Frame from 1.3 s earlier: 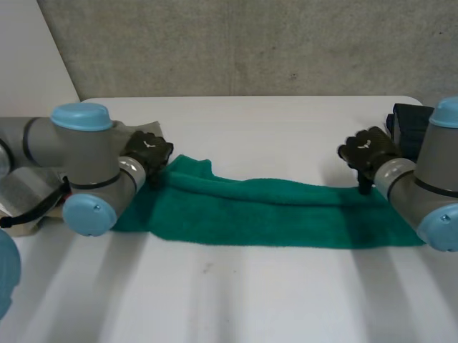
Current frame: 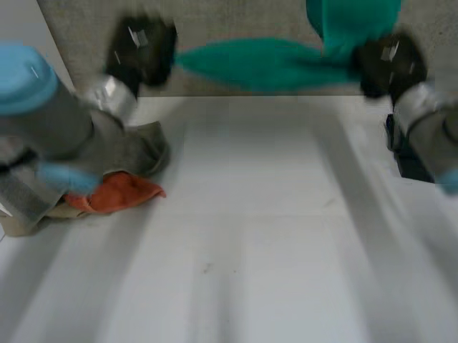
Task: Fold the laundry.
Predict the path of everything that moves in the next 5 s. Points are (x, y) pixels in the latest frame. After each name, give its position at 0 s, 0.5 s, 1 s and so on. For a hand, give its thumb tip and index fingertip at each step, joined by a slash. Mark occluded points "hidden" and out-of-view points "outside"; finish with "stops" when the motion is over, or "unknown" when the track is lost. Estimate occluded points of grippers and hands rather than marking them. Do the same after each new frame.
green towel: (293, 47) (276, 179) (275, 177) (269, 108) (263, 39) (254, 159) (248, 164) (250, 168) (252, 173) stops
left robot hand: (164, 77)/(172, 61) (185, 205)/(194, 189) (177, 196)/(185, 182) outside outside (167, 191)/(177, 174) (151, 196)/(155, 180) (150, 201)/(155, 186) (148, 207)/(155, 193) (147, 211)/(155, 198) (146, 211)/(154, 197)
right robot hand: (367, 89)/(356, 70) (365, 205)/(337, 161) (340, 202)/(304, 179) outside outside (368, 182)/(354, 165) (364, 201)/(351, 182) (369, 204)/(351, 181) (374, 206)/(350, 180) (378, 205)/(349, 173) (372, 192)/(346, 154)

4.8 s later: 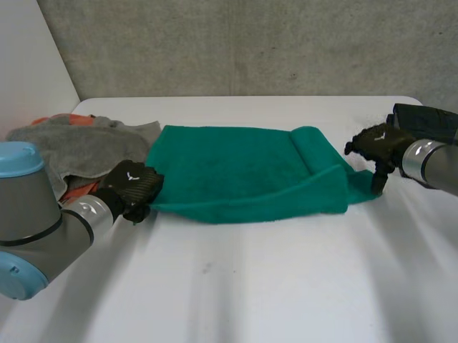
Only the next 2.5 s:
green towel: (254, 176) (254, 176) (263, 174) (265, 187) (259, 98) (265, 180)
left robot hand: (147, 211)/(155, 197) (145, 210)/(152, 197) (135, 211)/(142, 197) (121, 171)/(136, 158) (115, 101)/(128, 86) (122, 232)/(136, 217)
right robot hand: (376, 193)/(346, 152) (366, 191)/(345, 158) (388, 195)/(377, 186) (418, 163)/(404, 152) (399, 100)/(389, 84) (419, 208)/(404, 196)

